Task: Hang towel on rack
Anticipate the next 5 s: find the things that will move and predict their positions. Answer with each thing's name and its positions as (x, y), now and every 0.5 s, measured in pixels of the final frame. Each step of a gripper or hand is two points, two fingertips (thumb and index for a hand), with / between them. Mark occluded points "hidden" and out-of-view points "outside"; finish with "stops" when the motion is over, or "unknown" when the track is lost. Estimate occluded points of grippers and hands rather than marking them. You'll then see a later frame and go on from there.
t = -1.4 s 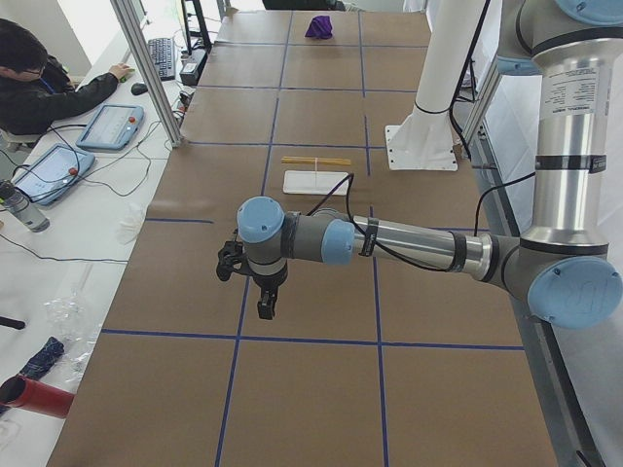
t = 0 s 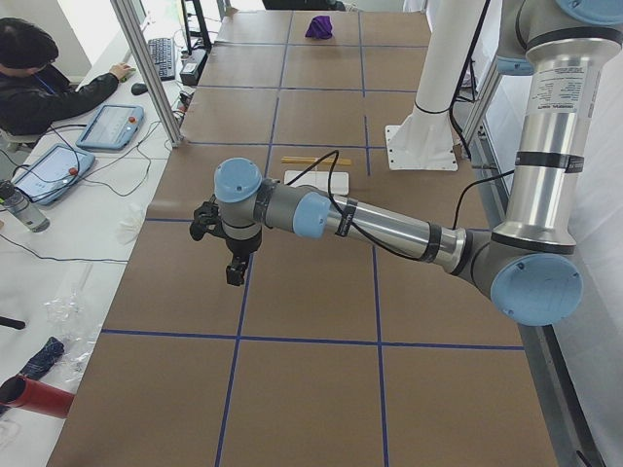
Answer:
purple towel: (319, 28) (319, 28) (319, 28) (319, 28) (319, 28) (318, 28) (303, 24) (288, 28) (276, 40) (276, 63) (277, 86)
person's hand: (127, 74)/(133, 69) (127, 74)/(133, 69) (127, 74)/(133, 69) (117, 68)/(122, 65) (98, 56)/(99, 57) (78, 44)/(77, 49) (70, 50)/(75, 53) stops
robot's left gripper: (240, 281)/(253, 251) (230, 278)/(247, 249) (230, 279)/(247, 250) (230, 279)/(247, 250) (230, 279)/(247, 250) (230, 278)/(247, 250) (228, 276)/(245, 248) (220, 256)/(240, 229) (220, 201)/(236, 176) (248, 152)/(255, 128) (277, 130)/(276, 106)
robot's right gripper: (309, 4)/outside (313, 6)/outside (319, 13)/(310, 6) (324, 17)/(316, 10) (327, 20)/(321, 16) (321, 20)/(320, 19) (309, 15)/(309, 14) (293, 7)/(292, 7) (281, 22)/(280, 21) (279, 46)/(278, 46) (283, 67)/(282, 67)

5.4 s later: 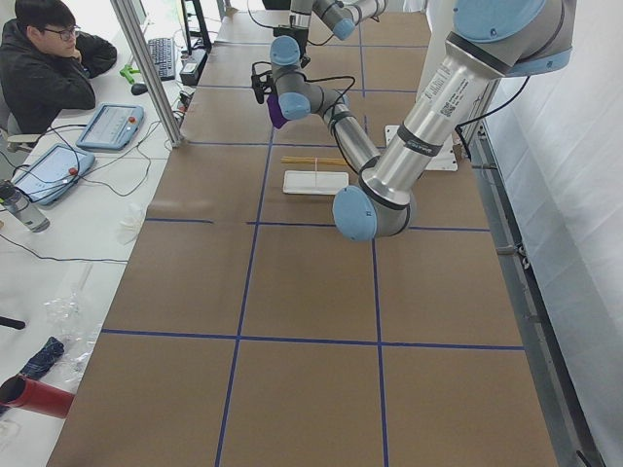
purple towel: (277, 107) (287, 110) (297, 114) (296, 114) (295, 115) (294, 115) (294, 115) (293, 115) (293, 117) (294, 127) (295, 138)
robot's left gripper: (289, 119)/(284, 96) (293, 123)/(284, 102) (295, 125)/(285, 106) (297, 125)/(289, 106) (298, 123)/(293, 111) (298, 123)/(293, 113) (298, 121)/(294, 112) (298, 119)/(295, 112) (297, 116)/(297, 116) stops
robot's right gripper: (295, 82)/(294, 81) (306, 93)/(305, 93) (309, 89)/(308, 89) (311, 90)/(311, 89) (309, 89)/(308, 88) (305, 88)/(304, 87) (304, 87)/(303, 87) (303, 87)/(303, 86) (303, 87)/(302, 86) (305, 88)/(300, 85) (311, 87)/(294, 77)

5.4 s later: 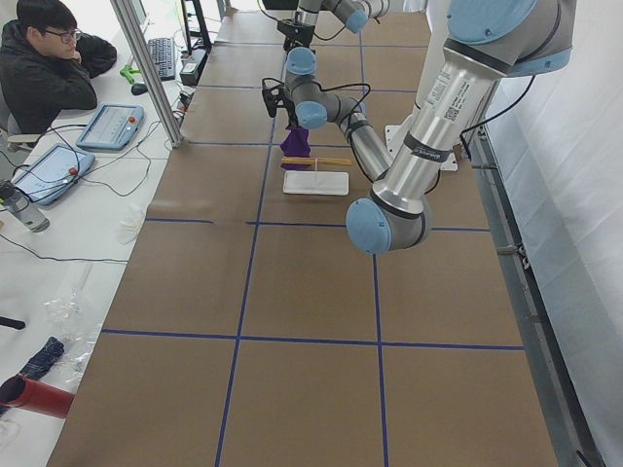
purple towel: (296, 148) (293, 160) (295, 165) stops
robot's left gripper: (292, 125)/(292, 125) (293, 153)/(293, 153) (292, 178)/(292, 177) (291, 186)/(291, 186) (291, 193)/(292, 188) (280, 210)/(287, 191) (259, 248)/(271, 224) (269, 299)/(275, 271) (282, 320)/(285, 287) stops
robot's right gripper: (303, 77)/(290, 66) (294, 60)/(284, 50) (292, 51)/(282, 41) (291, 47)/(280, 38) (288, 37)/(278, 28) (289, 21)/(281, 13) (305, 8)/outside (312, 7)/outside stops

